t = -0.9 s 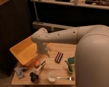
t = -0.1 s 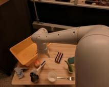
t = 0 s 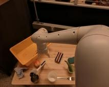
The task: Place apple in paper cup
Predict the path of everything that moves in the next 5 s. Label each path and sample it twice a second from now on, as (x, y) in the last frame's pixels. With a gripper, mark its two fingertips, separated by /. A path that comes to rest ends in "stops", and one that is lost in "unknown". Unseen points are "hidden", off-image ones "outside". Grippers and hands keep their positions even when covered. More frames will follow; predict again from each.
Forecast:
red-yellow apple: (37, 64) (37, 64) (37, 64) (37, 64) (37, 64) (37, 64) (37, 64) (37, 64) (37, 64) (37, 60) (44, 57)
robot's right gripper: (38, 57)/(49, 56) (38, 57)/(49, 56) (38, 57)/(49, 56) (37, 58)/(47, 56) (35, 59)/(45, 56) (33, 60)/(42, 56) (33, 63)/(41, 59) (31, 66)/(40, 61) (33, 66)/(38, 63) (36, 61)/(36, 61) (44, 56)/(45, 56)

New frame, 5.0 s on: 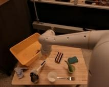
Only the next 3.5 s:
red-yellow apple: (44, 57) (51, 65) (52, 76) (51, 78) (52, 77) (53, 77) (54, 76) (53, 77)
robot's right gripper: (44, 56)/(45, 56) (52, 64)/(52, 64) (53, 75)/(54, 75) (52, 77)/(53, 77) (53, 77)/(54, 77) (49, 76)/(59, 76) (47, 76)/(61, 75) (47, 73)/(61, 73)

